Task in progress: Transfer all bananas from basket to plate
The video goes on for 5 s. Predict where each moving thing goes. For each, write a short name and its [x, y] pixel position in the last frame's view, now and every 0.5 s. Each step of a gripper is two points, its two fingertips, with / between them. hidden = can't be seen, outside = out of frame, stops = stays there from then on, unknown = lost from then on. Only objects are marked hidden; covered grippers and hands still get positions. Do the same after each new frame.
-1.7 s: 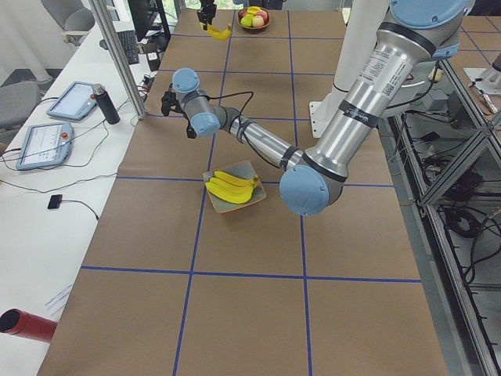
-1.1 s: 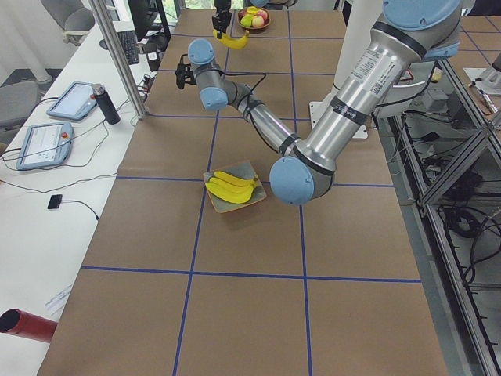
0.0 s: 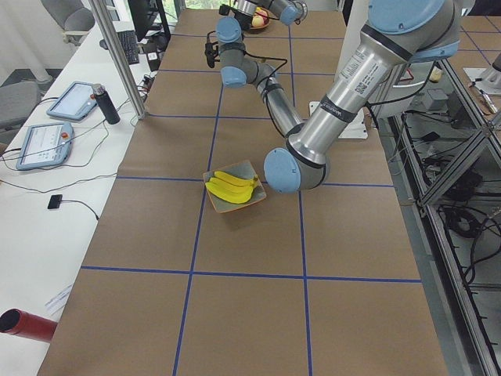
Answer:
yellow banana: hidden hidden hidden [248, 58] [248, 58] [248, 58] [248, 59] [248, 59] [248, 59] [247, 78] [246, 103]
robot's left gripper: [238, 78]/[236, 57] [241, 78]/[239, 58] [246, 80]/[245, 59] [251, 80]/[249, 60] [253, 80]/[252, 60] [256, 79]/[254, 63] [256, 76]/[256, 65] [257, 75]/[256, 66] [257, 76]/[256, 67] [255, 88]/[253, 80] [256, 112]/[253, 104]
robot's right gripper: [230, 59]/[232, 58] [232, 60]/[233, 60] [231, 59]/[233, 59] [231, 59]/[232, 59] [230, 58]/[232, 58] [230, 58]/[232, 58] [230, 58]/[232, 58] [230, 58]/[232, 58] [229, 54]/[234, 56] [224, 47]/[230, 49] [220, 41]/[227, 42]

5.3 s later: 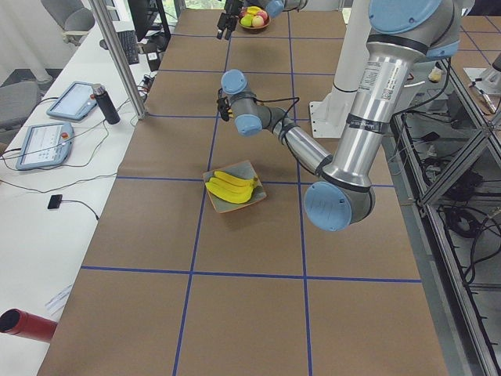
yellow banana: [246, 117] [249, 128] [251, 138] [254, 148] [251, 153] [249, 156] [250, 161] [246, 162] [243, 162] [240, 163] [240, 166]
robot's left gripper: [255, 121]/[253, 112] [256, 134]/[255, 126] [260, 148]/[260, 140] [268, 157]/[267, 150] [265, 158]/[264, 152] [264, 161]/[262, 155] [265, 166]/[263, 161] [265, 169]/[263, 163] [258, 169]/[256, 163] stops

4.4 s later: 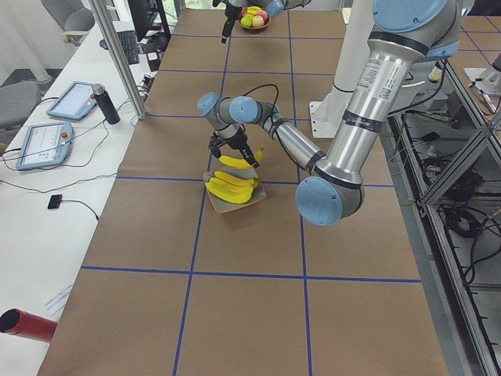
yellow banana: [240, 162] [240, 166] [239, 169] [239, 172] [239, 172] [239, 172] hidden hidden hidden [239, 172] [239, 172]
robot's left gripper: [258, 167]/[255, 161] [258, 168]/[255, 162] [257, 169]/[254, 163] [255, 170]/[251, 157] [238, 160]/[235, 146] [198, 170]/[206, 156] [175, 204]/[184, 185] [171, 242]/[184, 218] [186, 269]/[198, 242] [192, 272]/[203, 245] [192, 272]/[203, 245]
robot's right gripper: [224, 43]/[228, 37] [224, 44]/[228, 38] [224, 44]/[228, 38] [224, 44]/[228, 38] [226, 43]/[229, 35] [230, 30]/[229, 20] [242, 10]/[241, 2] [250, 0]/outside outside stops

